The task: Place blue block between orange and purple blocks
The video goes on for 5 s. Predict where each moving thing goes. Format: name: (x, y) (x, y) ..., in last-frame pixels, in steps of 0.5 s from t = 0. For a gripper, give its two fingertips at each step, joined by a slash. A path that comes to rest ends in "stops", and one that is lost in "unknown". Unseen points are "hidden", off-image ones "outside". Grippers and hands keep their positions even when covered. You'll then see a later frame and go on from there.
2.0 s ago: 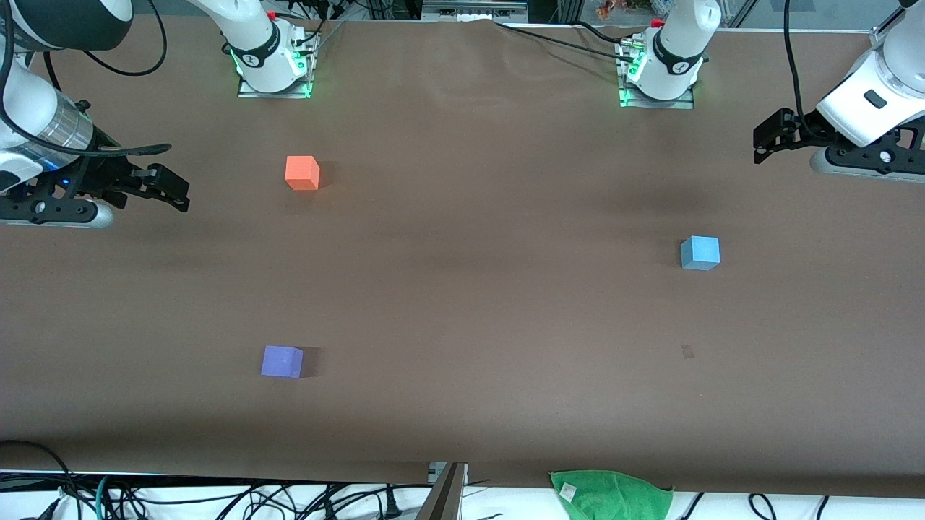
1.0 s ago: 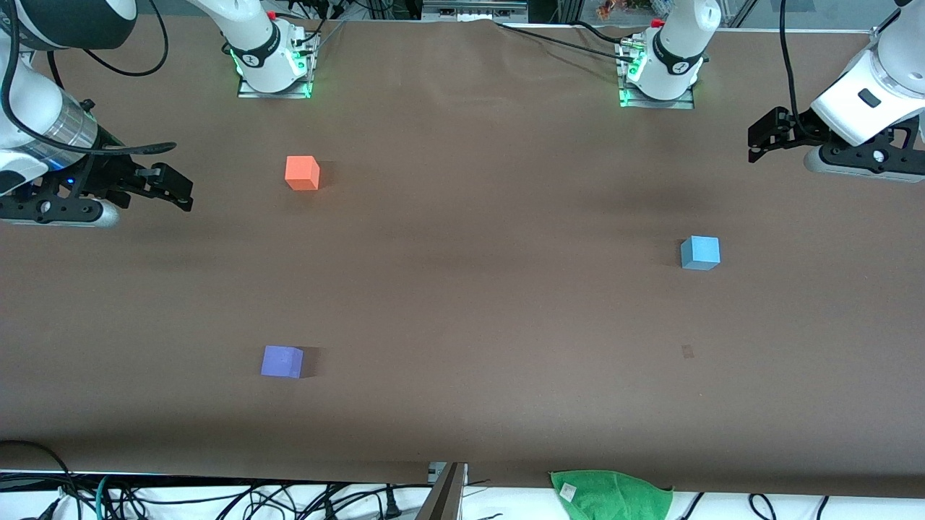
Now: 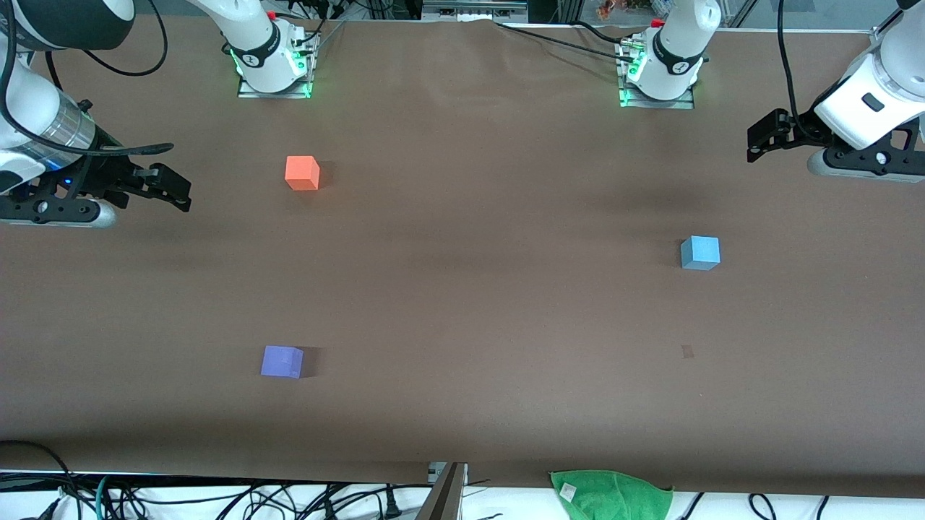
light blue block: (699, 253) (699, 253) (699, 253) (699, 253) (699, 253) (699, 253) (699, 253) (698, 252) (682, 245) (598, 230) hidden
robot's left gripper: (750, 156)/(809, 162) (741, 184)/(796, 187) (718, 242)/(764, 244) (700, 252)/(742, 252) (691, 251)/(729, 252) (689, 253)/(727, 254) (689, 253)/(715, 253) (690, 253)/(714, 254) (672, 245)/(699, 247) (568, 223)/(595, 227) (482, 215)/(507, 218)

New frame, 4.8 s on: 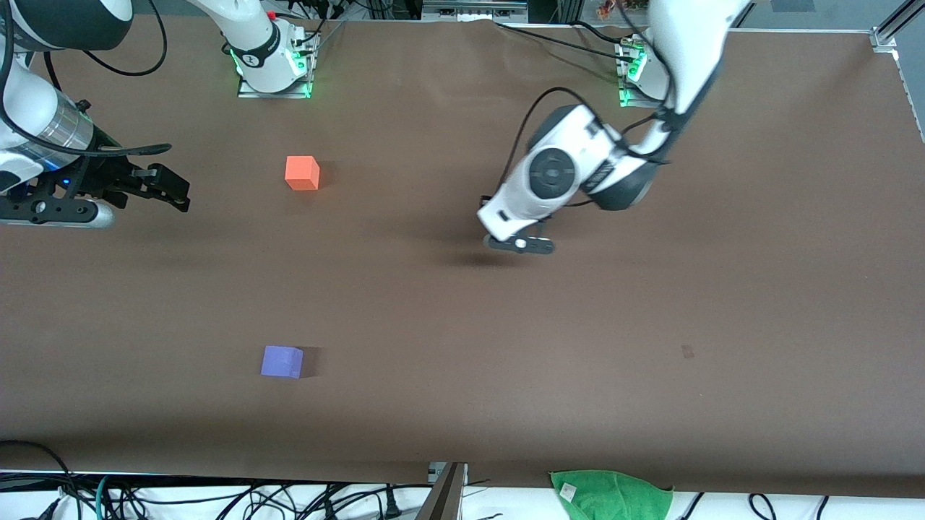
robot's left gripper: (497, 213)/(523, 216) (472, 221)/(495, 223) (460, 225)/(492, 225) (477, 202)/(520, 201) (553, 172)/(607, 169) (689, 170)/(749, 176) (761, 159)/(823, 161) (760, 162)/(817, 167) stops
robot's right gripper: (128, 204)/(185, 207) (128, 204)/(185, 207) (128, 204)/(185, 207) (134, 204)/(189, 207) (167, 221)/(217, 224) (283, 239)/(329, 240) (413, 227)/(454, 233) (468, 213)/(506, 215) (463, 218)/(502, 218) (458, 222)/(495, 223) (463, 226)/(488, 227)

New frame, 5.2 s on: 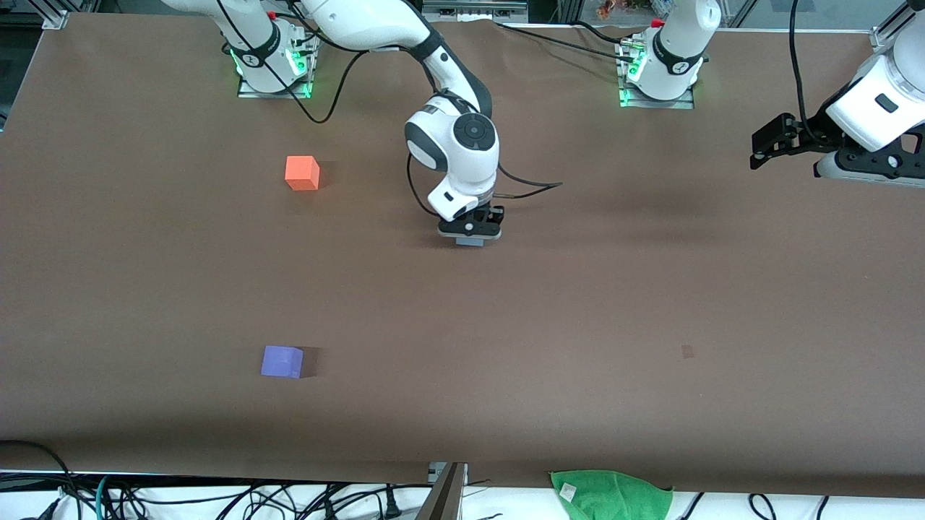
light blue block: (470, 228) (406, 239) (311, 243) (296, 241) (296, 246) stops
robot's right gripper: (458, 229)/(482, 231) (388, 242)/(415, 246) (283, 242)/(310, 245) (285, 241)/(310, 241) (284, 251)/(309, 249) (283, 255)/(307, 254) (273, 257)/(306, 256) (253, 260)/(295, 259) (187, 234)/(243, 232) (124, 181)/(181, 183) (129, 166)/(183, 167)

